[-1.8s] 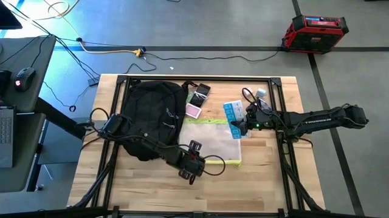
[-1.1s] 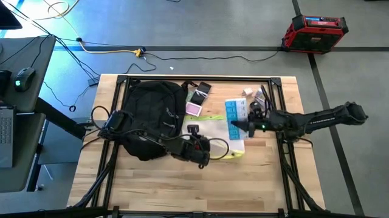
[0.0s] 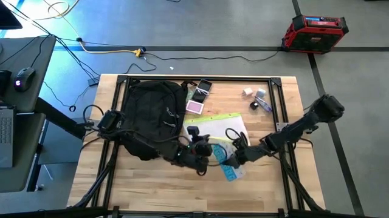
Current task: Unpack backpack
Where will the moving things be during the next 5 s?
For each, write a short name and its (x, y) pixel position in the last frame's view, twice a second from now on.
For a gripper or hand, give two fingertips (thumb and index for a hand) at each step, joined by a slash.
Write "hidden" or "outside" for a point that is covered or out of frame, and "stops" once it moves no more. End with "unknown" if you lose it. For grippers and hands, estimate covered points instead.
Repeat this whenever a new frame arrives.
translucent pouch with yellow zipper: (216, 136) (212, 134) (212, 135) (216, 138) (213, 137) (221, 131) (224, 131) (214, 130) (221, 138) (219, 137) (222, 126)
blue and white pill organizer pack: (229, 161) (223, 151) (222, 150) (226, 156) (223, 151) (226, 147) (228, 147) (221, 139) (219, 147) (215, 146) (215, 137)
robot's left gripper: (209, 134)/(209, 134) (212, 151)/(212, 151) (213, 152)/(213, 152) (212, 151)/(212, 151) (212, 151)/(212, 151) (212, 151)/(212, 151) (211, 150)/(211, 150) (208, 145)/(208, 145) stops
robot's right gripper: (222, 163)/(224, 162) (218, 148)/(221, 147) (217, 153)/(223, 148) (224, 164)/(228, 158) (219, 144)/(225, 142) (227, 150)/(232, 143) (227, 138)/(233, 136) (220, 147)/(225, 139) (228, 169)/(230, 157) (223, 169)/(226, 157) (224, 148)/(232, 138)

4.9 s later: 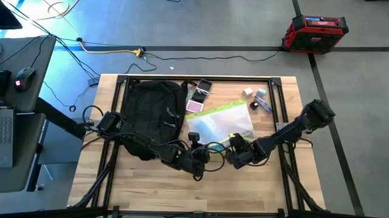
translucent pouch with yellow zipper: (221, 127) (224, 122) (223, 129) (218, 136) (214, 138) (215, 139) (214, 131) (212, 132) (213, 140) (213, 145) (211, 146)
blue and white pill organizer pack: (215, 137) (216, 136) (217, 142) (214, 147) (211, 148) (212, 147) (212, 140) stops
robot's left gripper: (208, 146)/(208, 146) (208, 147)/(208, 147) (208, 146)/(208, 146) (209, 153)/(209, 153) (205, 142)/(205, 142) (203, 141)/(203, 141) (203, 147)/(203, 147) (198, 149)/(198, 149) (196, 136)/(196, 136) (195, 144)/(195, 144) (195, 151)/(195, 151)
robot's right gripper: (225, 147)/(234, 138) (226, 148)/(235, 138) (228, 148)/(236, 138) (230, 140)/(241, 132) (216, 160)/(218, 147) (218, 174)/(219, 161) (219, 147)/(228, 138) (218, 157)/(223, 144) (218, 154)/(222, 141) (212, 173)/(213, 158) (219, 161)/(223, 147)

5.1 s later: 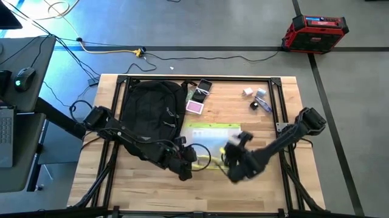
pink and white box: (194, 107) (194, 107) (194, 107) (195, 108) (196, 110) (202, 110) (204, 111) (205, 112) (211, 129) (216, 177) (202, 156)
robot's right gripper: (226, 148)/(232, 136) (218, 122)/(226, 112) (201, 114)/(206, 103) (195, 112)/(199, 100) (195, 117)/(199, 106) (201, 114)/(205, 102) (203, 120)/(206, 109) (205, 118)/(208, 110) (211, 132)/(213, 122) (217, 186)/(216, 174) (200, 156)/(204, 146)

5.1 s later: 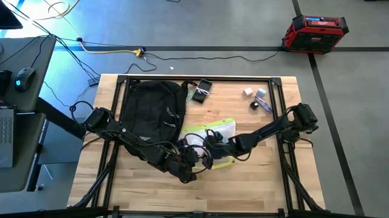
blue and white pill organizer pack: (213, 134) (214, 135) (216, 135) (215, 133) (215, 136) (215, 137) (214, 141) (214, 141) (215, 141) (219, 140) (222, 140)
pink and white box: (199, 151) (204, 155) (206, 158) (199, 153) (190, 145) (189, 143) (188, 143) (187, 143) (188, 142) (191, 141) (194, 140)
robot's left gripper: (199, 157)/(199, 157) (199, 157)/(199, 157) (199, 157)/(199, 157) (199, 156)/(199, 156) (199, 157)/(199, 157) (198, 159)/(198, 159) (191, 159)/(191, 159) (192, 157)/(192, 157) (192, 159)/(192, 159) (197, 165)/(197, 165) (202, 154)/(202, 154)
robot's right gripper: (197, 154)/(202, 144) (197, 155)/(201, 144) (217, 162)/(221, 152) (199, 155)/(202, 147) (197, 162)/(199, 153) (208, 161)/(210, 152) (195, 115)/(199, 108) (189, 100)/(193, 94) (190, 97)/(193, 91) (195, 101)/(196, 94) (205, 103)/(204, 96)

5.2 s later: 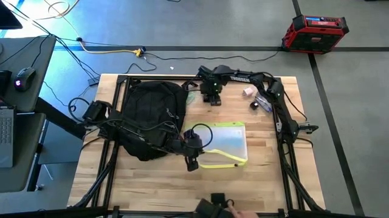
translucent pouch with yellow zipper: (216, 145) (215, 145) (214, 146) (214, 145) (215, 145) (214, 145) (214, 145) (213, 146) (210, 147) (208, 146) (206, 144)
blue and white pill organizer pack: (223, 139) (222, 140) (222, 141) (222, 141) (222, 140) (222, 141) (223, 140) (222, 139) (219, 138) (217, 136) (215, 135)
pale green packet: (190, 96) (190, 96) (190, 96) (197, 97) (208, 108) (220, 131) (216, 160) (208, 167) (204, 160) (202, 158) (199, 155)
human hand: (230, 217)/(229, 203) (222, 216)/(218, 202) (216, 216)/(209, 202) (223, 217)/(217, 209) outside outside outside outside outside outside outside
robot's left gripper: (204, 152)/(204, 152) (200, 153)/(200, 153) (199, 150)/(199, 150) (200, 147)/(200, 147) (200, 146)/(200, 146) (198, 148)/(198, 148) (198, 146)/(198, 146) (199, 152)/(199, 152) (200, 155)/(200, 155) stops
robot's right gripper: (214, 101)/(213, 94) (200, 99)/(199, 92) (197, 101)/(196, 95) (201, 99)/(201, 97) (214, 109)/(214, 109) (228, 126)/(228, 126) (223, 162)/(223, 162) (210, 160)/(210, 160) (200, 150)/(200, 150) (197, 143)/(197, 143) (195, 153)/(196, 147)

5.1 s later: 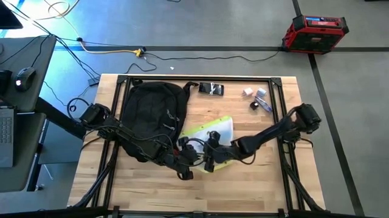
translucent pouch with yellow zipper: (206, 144) (210, 144) (207, 143) (210, 142) (211, 142) (211, 142) (213, 142) stops
pale green packet: (198, 155) (204, 162) (198, 153) (200, 151) (201, 152) (201, 153) (203, 152) (206, 152) stops
small white charger cube: (247, 92) (247, 92) (247, 92) (247, 92) (247, 92) hidden hidden hidden hidden hidden (230, 131)
robot's left gripper: (200, 156)/(200, 156) (199, 155)/(199, 155) (200, 155)/(200, 155) (200, 156)/(200, 156) (197, 158)/(197, 158) (196, 158)/(196, 158) (200, 157)/(200, 157) (208, 156)/(208, 156) (208, 155)/(208, 155) (208, 155)/(208, 155) (205, 152)/(205, 152)
robot's right gripper: (196, 155)/(198, 147) (208, 165)/(209, 158) (195, 151)/(196, 147) (207, 165)/(207, 161) (218, 137)/(219, 133) (234, 101)/(239, 95) (245, 99)/(246, 90) (249, 95)/(247, 86) (249, 100)/(247, 92) (248, 99)/(248, 94) (228, 112)/(229, 106)

